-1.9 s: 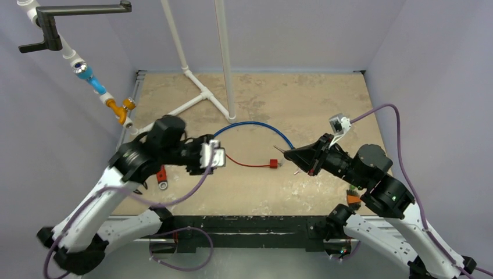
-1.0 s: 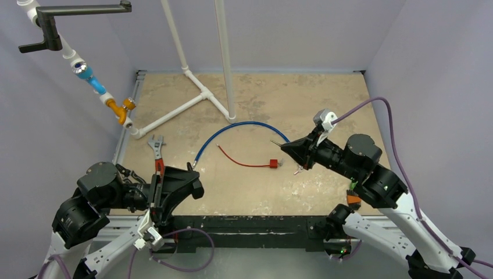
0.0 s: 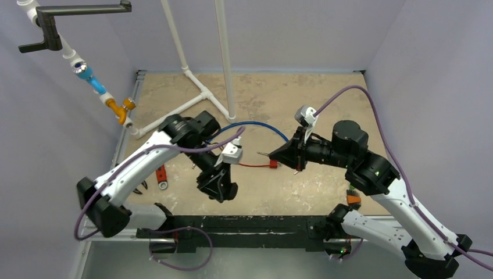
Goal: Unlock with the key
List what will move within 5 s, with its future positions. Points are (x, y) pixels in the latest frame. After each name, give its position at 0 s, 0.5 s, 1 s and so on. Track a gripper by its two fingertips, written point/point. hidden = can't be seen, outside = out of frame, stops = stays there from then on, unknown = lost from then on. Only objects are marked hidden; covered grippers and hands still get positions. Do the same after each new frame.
black padlock: (226, 190) (235, 188) (236, 186) (236, 183) (235, 185) (235, 187) (232, 188) (225, 183) (223, 177) (222, 170) (223, 170)
small key: (267, 155) (270, 174) (263, 180) (259, 182) (255, 183) (255, 181) (259, 180) (259, 181) (252, 177) (245, 172) (242, 174)
robot's left gripper: (229, 192)/(223, 202) (238, 192)/(233, 197) (240, 189)/(235, 193) (240, 186)/(235, 192) (239, 187)/(233, 194) (239, 189)/(232, 198) (236, 190)/(228, 201) (228, 182)/(221, 193) (223, 171)/(218, 183) (223, 166)/(219, 179) (225, 165)/(221, 178)
robot's right gripper: (271, 155)/(271, 155) (274, 172)/(274, 172) (268, 180)/(268, 180) (264, 180)/(264, 180) (258, 184)/(258, 184) (258, 182)/(258, 182) (265, 177)/(265, 177) (263, 180)/(263, 180) (254, 180)/(254, 180) (249, 172)/(249, 172) (246, 173)/(246, 173)

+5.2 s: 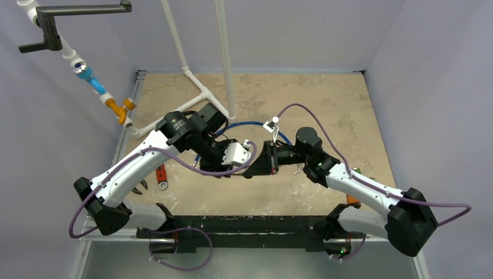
black padlock: (223, 170) (224, 170) (225, 169) (225, 168) (226, 167) (227, 165) (229, 163) (230, 161) stops
small key: (241, 174) (240, 174) (241, 172) (241, 170) (241, 168) (242, 164) (243, 162) (246, 160) (249, 159) stops
robot's left gripper: (225, 165)/(222, 178) (226, 166)/(222, 179) (226, 169)/(222, 181) (227, 166)/(223, 178) (226, 163)/(224, 176) (225, 160)/(223, 173) (226, 157)/(224, 170) (228, 156)/(227, 169) stops
robot's right gripper: (246, 174)/(246, 174) (245, 173)/(245, 173) (245, 171)/(245, 171) (245, 171)/(245, 171) (244, 168)/(244, 168) (243, 165)/(243, 165) (245, 162)/(245, 162) (247, 159)/(247, 159) (248, 158)/(248, 158) (246, 156)/(246, 156) (249, 154)/(249, 154)

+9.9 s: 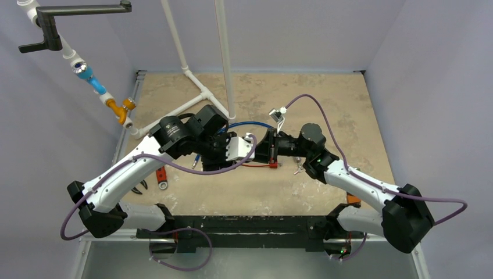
black padlock: (225, 161) (228, 158) (228, 159) (226, 167) (227, 177) (228, 187) (228, 192) (231, 184) (231, 176) (229, 169) (232, 179)
small key: (245, 158) (246, 156) (246, 157) (247, 163) (254, 172) (258, 180) (257, 182) (257, 182) (254, 176) (253, 161) (255, 161)
robot's left gripper: (225, 157)/(224, 170) (226, 151)/(227, 165) (225, 156)/(225, 170) (230, 164)/(227, 177) (233, 174)/(229, 188) (233, 186)/(224, 198) (234, 192)/(224, 203) (236, 186)/(228, 198) (236, 166)/(234, 179) (232, 162)/(232, 175) (236, 177)/(235, 189)
robot's right gripper: (244, 158)/(244, 158) (245, 154)/(245, 154) (243, 157)/(243, 157) (246, 162)/(246, 162) (257, 169)/(257, 169) (262, 176)/(262, 176) (260, 178)/(260, 178) (261, 178)/(261, 178) (257, 174)/(257, 174) (257, 158)/(257, 158) (258, 158)/(258, 158)

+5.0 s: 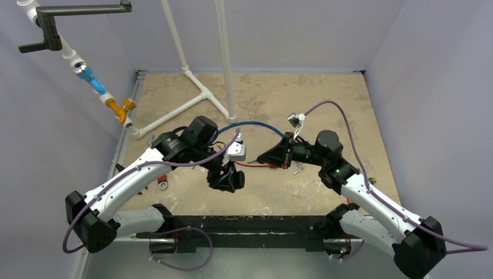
black padlock: (233, 180) (234, 182) (235, 180) (235, 181) (233, 182) (231, 175) (230, 167) stops
small key: (255, 161) (255, 172) (253, 176) (252, 175) (253, 172) (251, 166) (249, 162) (247, 160) stops
robot's left gripper: (237, 179)/(235, 190) (237, 183)/(235, 193) (239, 179)/(237, 190) (239, 180)/(237, 190) (237, 181)/(235, 193) (234, 175)/(234, 186) (231, 163)/(233, 175) stops
robot's right gripper: (259, 158)/(259, 158) (259, 168)/(259, 168) (256, 173)/(256, 173) (255, 171)/(255, 171) (255, 169)/(255, 169) (254, 164)/(254, 164) (253, 158)/(253, 158) (251, 156)/(251, 156) stops

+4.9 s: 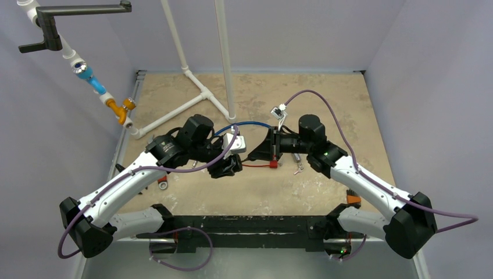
black padlock: (230, 165) (230, 163) (229, 162) (227, 163) (226, 161) (226, 159) stops
small key: (246, 160) (245, 157) (243, 157) (241, 157) (240, 155) stops
robot's left gripper: (232, 161)/(234, 173) (232, 160)/(234, 172) (230, 158)/(234, 170) (227, 158)/(230, 170) (226, 158)/(230, 170) (226, 152)/(231, 164) (225, 155)/(228, 168) (224, 153)/(227, 166) (222, 149)/(226, 161) (223, 153)/(226, 165) (223, 154)/(226, 167)
robot's right gripper: (249, 156)/(249, 156) (248, 154)/(248, 154) (246, 153)/(246, 153) (243, 154)/(243, 154) (242, 154)/(242, 154) (243, 150)/(243, 150) (241, 154)/(241, 154) (240, 153)/(240, 153) (238, 150)/(238, 150) (239, 152)/(239, 152) (240, 154)/(240, 154)

